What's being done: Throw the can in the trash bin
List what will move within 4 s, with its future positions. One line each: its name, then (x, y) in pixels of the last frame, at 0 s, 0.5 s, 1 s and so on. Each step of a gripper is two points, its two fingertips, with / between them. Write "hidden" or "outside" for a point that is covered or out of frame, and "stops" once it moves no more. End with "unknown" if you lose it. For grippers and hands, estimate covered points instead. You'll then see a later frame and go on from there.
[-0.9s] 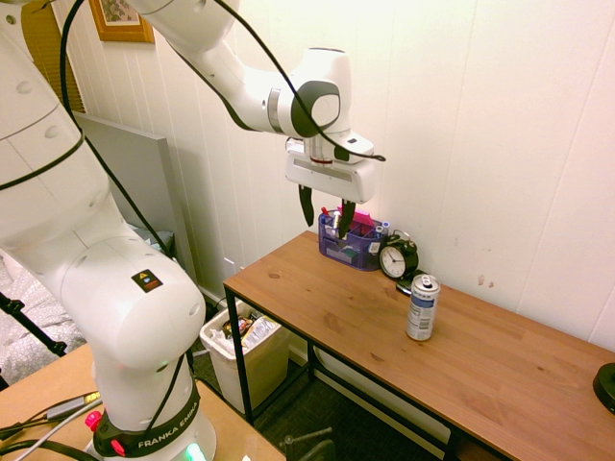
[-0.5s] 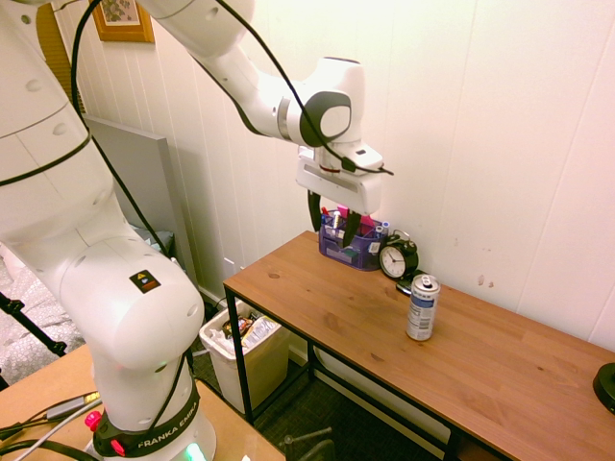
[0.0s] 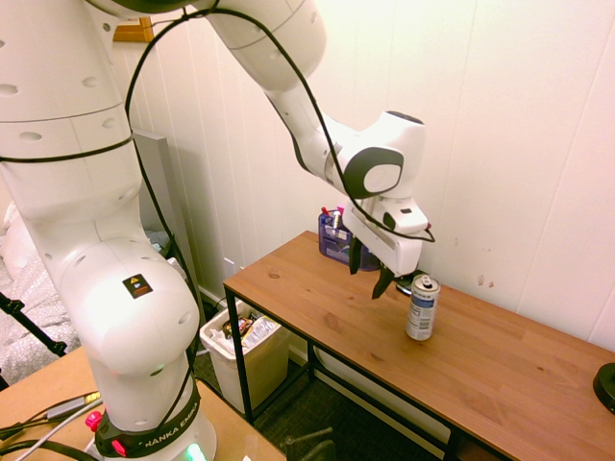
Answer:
white and blue can: (422, 307) (422, 307) (422, 307) (424, 305) (380, 248) (300, 175) (256, 180) (245, 212) (242, 232)
gripper: (378, 296)/(357, 273) (419, 308)/(403, 286) (426, 304)/(410, 282) (427, 303)/(414, 287) (407, 264)/(396, 252) (304, 163)/(293, 159) (257, 168)/(246, 166) (244, 199)/(233, 196) (244, 227)/(234, 223)

